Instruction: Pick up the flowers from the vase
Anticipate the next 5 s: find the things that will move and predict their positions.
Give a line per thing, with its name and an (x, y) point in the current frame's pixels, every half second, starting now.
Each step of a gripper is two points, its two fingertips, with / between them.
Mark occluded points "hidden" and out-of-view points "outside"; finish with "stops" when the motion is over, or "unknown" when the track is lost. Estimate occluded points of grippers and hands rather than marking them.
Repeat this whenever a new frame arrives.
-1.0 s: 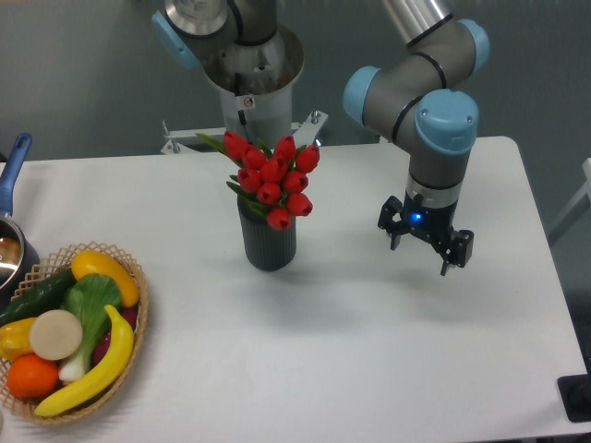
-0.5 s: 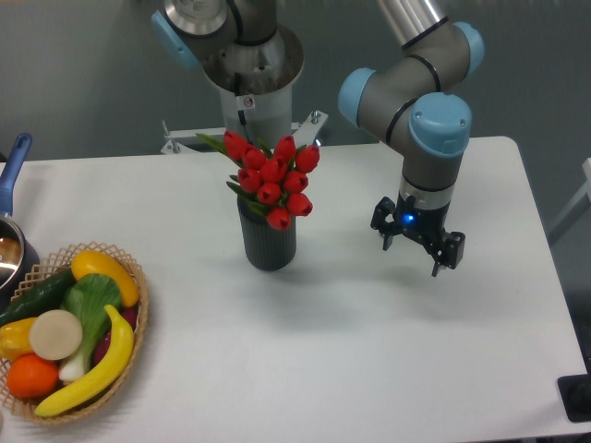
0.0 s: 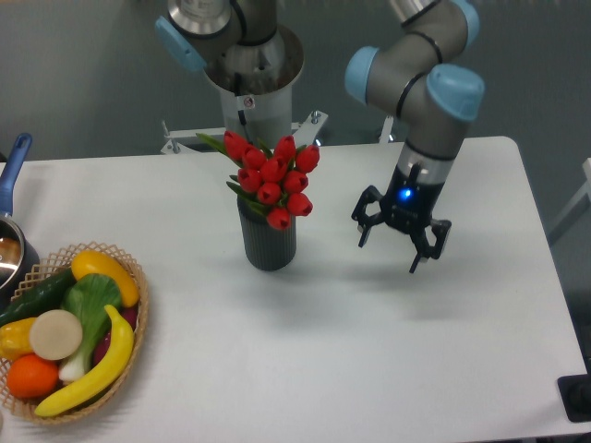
red tulip bouquet: (272, 181) (272, 181) (272, 181) (272, 181) (272, 181) (272, 181) (273, 185) (276, 191) (273, 179) (271, 156) (274, 128)
gripper: (410, 272)/(364, 249) (404, 230)/(354, 208) (369, 210)/(319, 188) (347, 190)/(297, 170) (322, 187)/(273, 164) (317, 197)/(269, 171) (294, 211)/(258, 188) (278, 207)/(269, 201) (275, 198)/(267, 193) (271, 176)/(262, 170) (278, 149)/(267, 143)

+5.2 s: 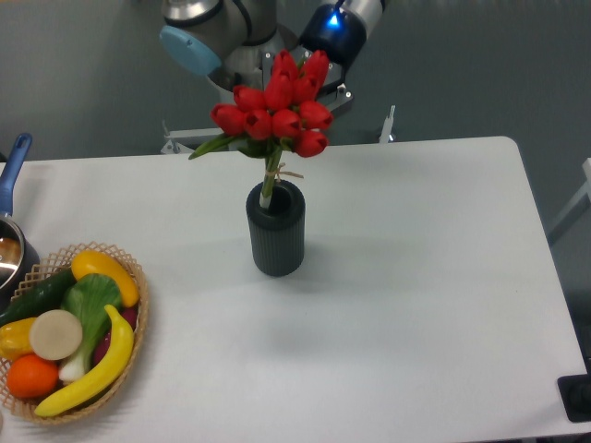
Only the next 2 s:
red tulip bouquet: (275, 119) (287, 94) (341, 99) (410, 157) (421, 233)
gripper: (280, 139)/(268, 133) (280, 117)/(268, 111) (337, 112)/(323, 107) (427, 173)/(413, 170) (420, 234)/(407, 232)

